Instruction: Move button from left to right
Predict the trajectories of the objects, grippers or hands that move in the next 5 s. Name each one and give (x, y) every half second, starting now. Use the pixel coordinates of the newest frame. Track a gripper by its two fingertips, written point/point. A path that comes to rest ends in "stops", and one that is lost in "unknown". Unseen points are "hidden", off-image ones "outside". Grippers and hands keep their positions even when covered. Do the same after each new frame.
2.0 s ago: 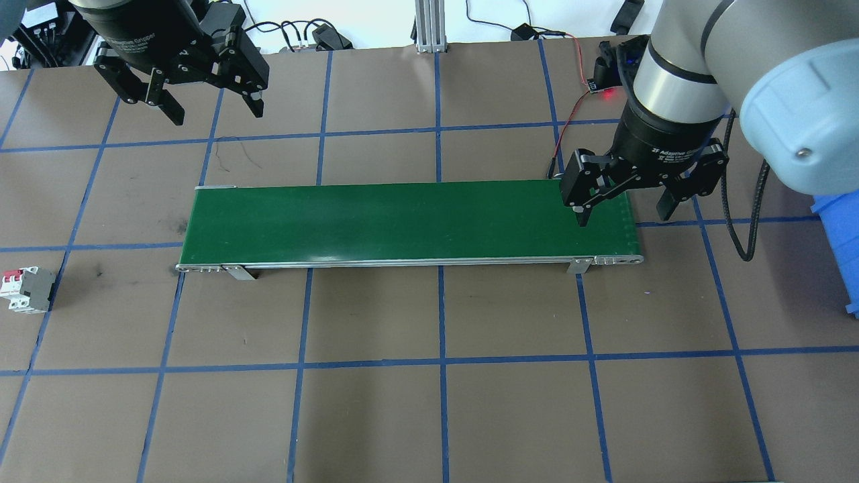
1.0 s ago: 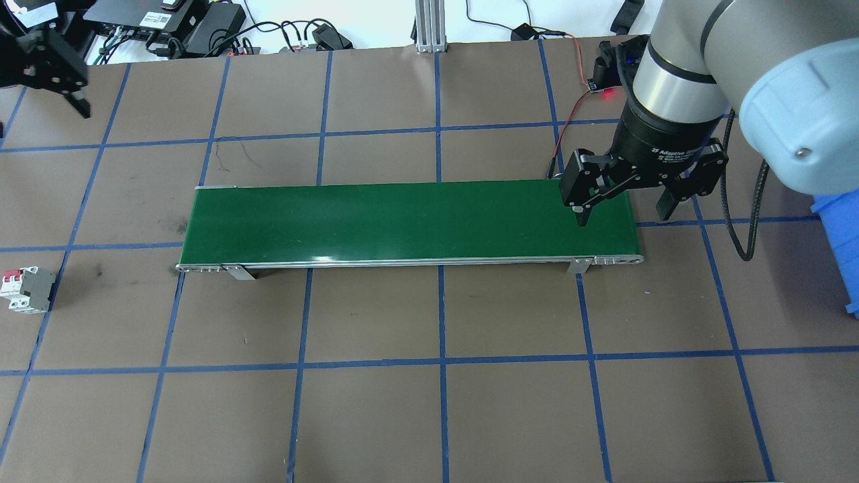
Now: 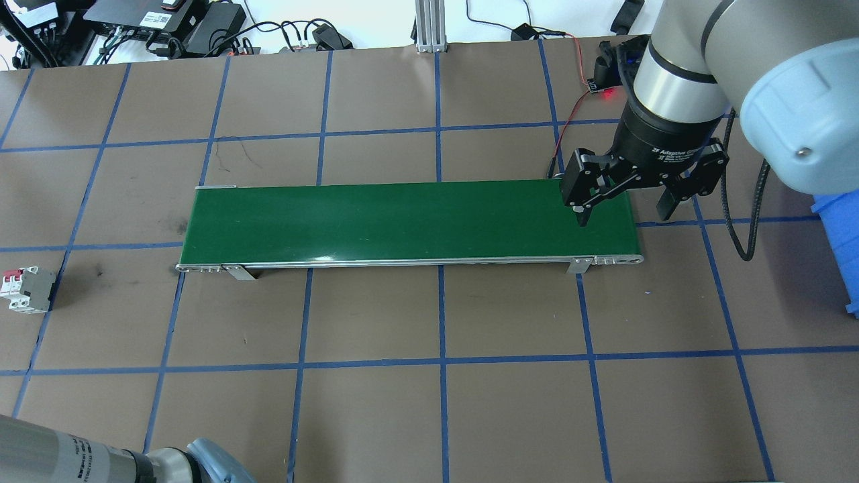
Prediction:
green push button: hidden hidden hidden hidden hidden hidden hidden hidden hidden (72, 222) (154, 215)
robot's left gripper: outside outside outside outside outside outside outside outside outside (79, 226)/(79, 226) (155, 218)/(155, 218)
robot's right gripper: (581, 219)/(658, 214) (581, 219)/(657, 214) (585, 215)/(662, 209) (586, 215)/(663, 208) (580, 203)/(655, 198) (563, 174)/(628, 170) (559, 169)/(619, 166) (554, 176)/(610, 174) (552, 180)/(606, 178) (540, 187)/(592, 189) (536, 194)/(586, 202)

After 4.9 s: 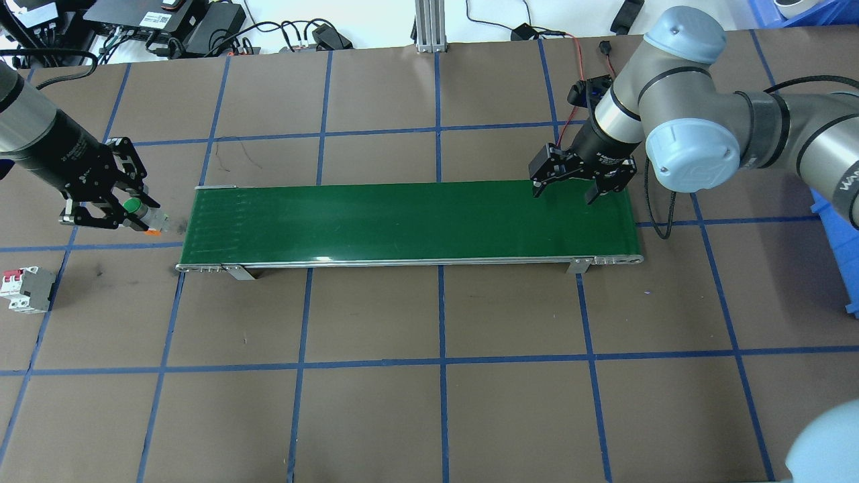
green push button: (148, 216) (188, 209) (199, 207) (207, 211) (211, 213) (214, 217) (229, 220) (262, 220) (293, 219) (332, 218) (371, 217)
robot's left gripper: (149, 220)/(149, 220) (191, 212)/(191, 212) (204, 206)/(204, 206) (210, 213)/(210, 213) (212, 217)/(213, 215) (208, 230)/(217, 204) (206, 238)/(217, 205) (202, 238)/(215, 203) (200, 234)/(232, 194) (189, 173)/(249, 140) (147, 125)/(228, 112)

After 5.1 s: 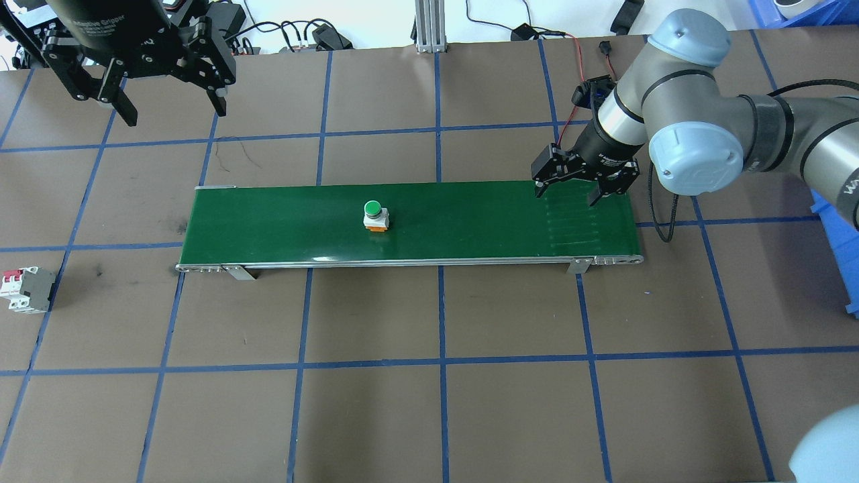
green push button: (376, 217) (413, 216) (449, 215) (489, 214) (527, 213) (557, 208) (706, 176) hidden hidden hidden hidden
robot's left gripper: (141, 123)/(223, 113) (143, 105)/(225, 101) (160, 103)/(240, 97) stops
robot's right gripper: (538, 193)/(588, 202) (530, 190)/(580, 201) (488, 195)/(540, 208) (468, 204)/(516, 217) (522, 217)/(522, 217) (560, 210)/(560, 210) (703, 183)/(703, 183) outside outside outside outside

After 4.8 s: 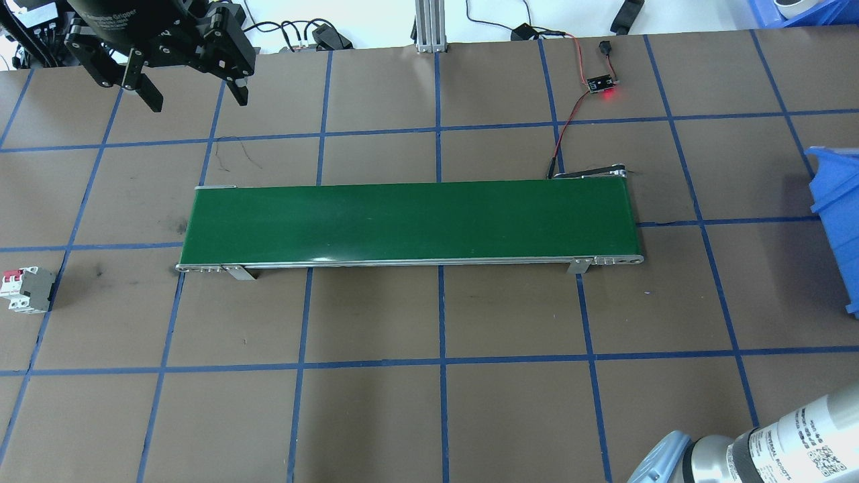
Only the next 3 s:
robot's right gripper: outside outside outside (847, 175)/outside (658, 158)/(724, 133) (563, 176)/(637, 162) (559, 178)/(633, 164)

